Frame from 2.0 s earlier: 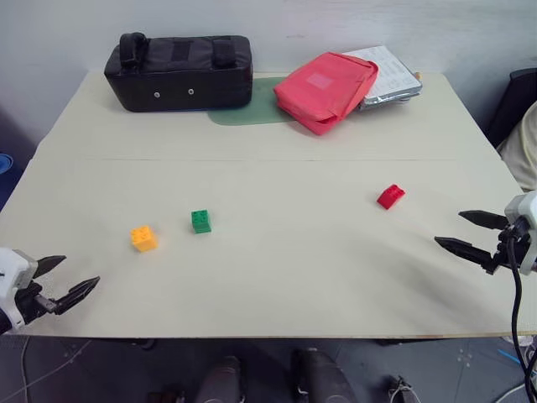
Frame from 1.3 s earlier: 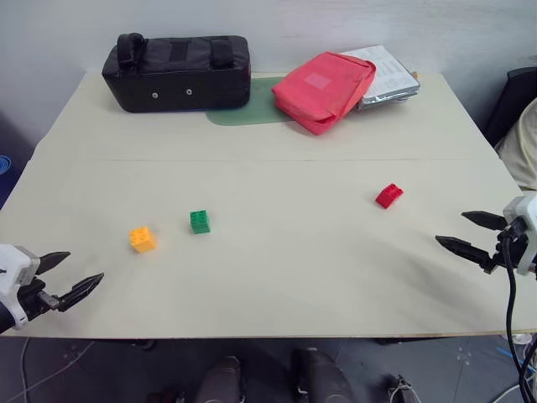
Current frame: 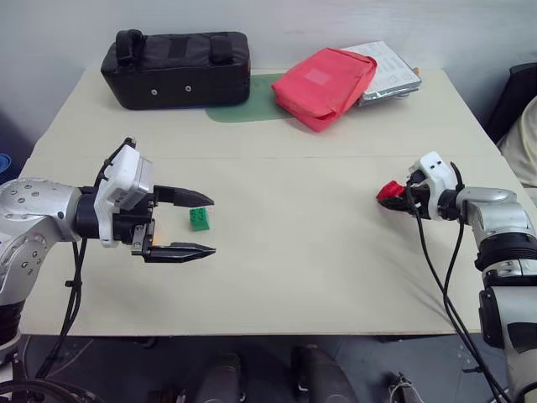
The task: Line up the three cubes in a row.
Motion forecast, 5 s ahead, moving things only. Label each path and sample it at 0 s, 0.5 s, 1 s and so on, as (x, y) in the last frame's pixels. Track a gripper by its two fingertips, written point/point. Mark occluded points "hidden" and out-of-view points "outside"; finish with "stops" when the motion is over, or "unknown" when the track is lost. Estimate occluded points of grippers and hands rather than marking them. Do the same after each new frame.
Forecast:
red cube: (390, 192) (373, 211) (361, 270) (353, 275) (349, 276) (354, 278) (352, 277) (355, 278) stops
green cube: (200, 219) (201, 219) (201, 219) (201, 219) (200, 219) (206, 217) (203, 218) (207, 217) (216, 223) (253, 244) (289, 265)
yellow cube: (143, 237) (143, 237) (144, 237) (144, 236) (143, 236) (149, 233) (146, 235) (151, 233) (152, 232) stops
left gripper: (214, 203)/(216, 250) (227, 222)/(222, 272) (240, 245)/(226, 299) (239, 243)/(226, 296) (170, 243)/(180, 283) (128, 227)/(147, 263) (175, 205)/(182, 240) (203, 205)/(206, 232) (218, 215)/(222, 232) (254, 235)/(257, 253) (289, 255)/(292, 274)
right gripper: (387, 194)/(378, 201) (369, 206)/(366, 221) (356, 260)/(357, 285) (346, 258)/(352, 295) (361, 223)/(363, 266) (358, 201)/(359, 244) (346, 194)/(346, 241) (339, 195)/(338, 244) (342, 199)/(339, 250) (355, 223)/(355, 272) (368, 246)/(370, 295)

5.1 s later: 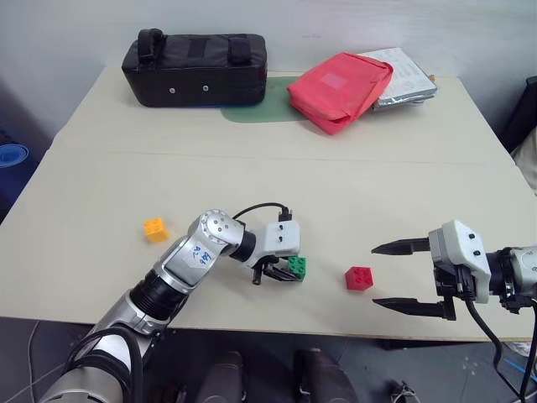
yellow cube: (156, 230) (156, 230) (152, 233) (151, 233) (149, 232) (152, 228) (217, 264) (227, 265) (229, 267) (227, 271) (226, 272)
left gripper: (296, 259)/(299, 279) (269, 238)/(278, 277) (166, 219)/(183, 252) (96, 224)/(123, 252) (139, 212)/(152, 241) (154, 221)/(160, 238) (222, 254)/(219, 278) (232, 255)/(229, 279) (214, 254)/(208, 287) (184, 251)/(180, 294) (197, 246)/(205, 284)
right gripper: (371, 251)/(373, 300) (362, 237)/(362, 284) (350, 217)/(351, 262) (343, 213)/(347, 258) (340, 218)/(343, 264) (341, 219)/(342, 265) (348, 233)/(352, 281) (356, 238)/(358, 284) (384, 249)/(384, 296) (413, 259)/(415, 307) (390, 248)/(394, 297)

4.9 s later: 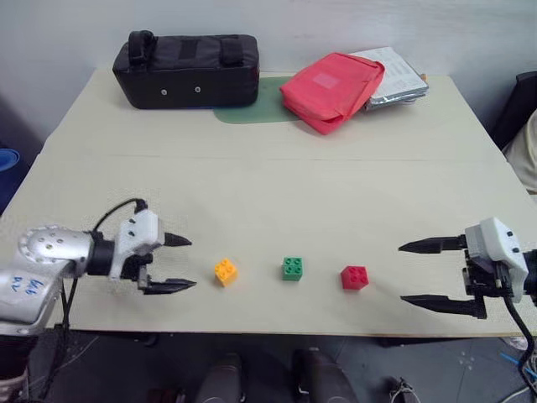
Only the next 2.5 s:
yellow cube: (226, 272) (227, 271) (225, 269) (219, 259) (228, 267) (228, 267)
left gripper: (192, 243)/(197, 283) (217, 258)/(235, 289) (225, 261)/(241, 278) (232, 253)/(232, 271) (235, 259)/(231, 281) (208, 246)/(201, 287)
right gripper: (398, 249)/(400, 297) (362, 243)/(367, 296) (358, 242)/(364, 294) (355, 247)/(359, 299) (359, 250)/(362, 301) (381, 250)/(386, 301)

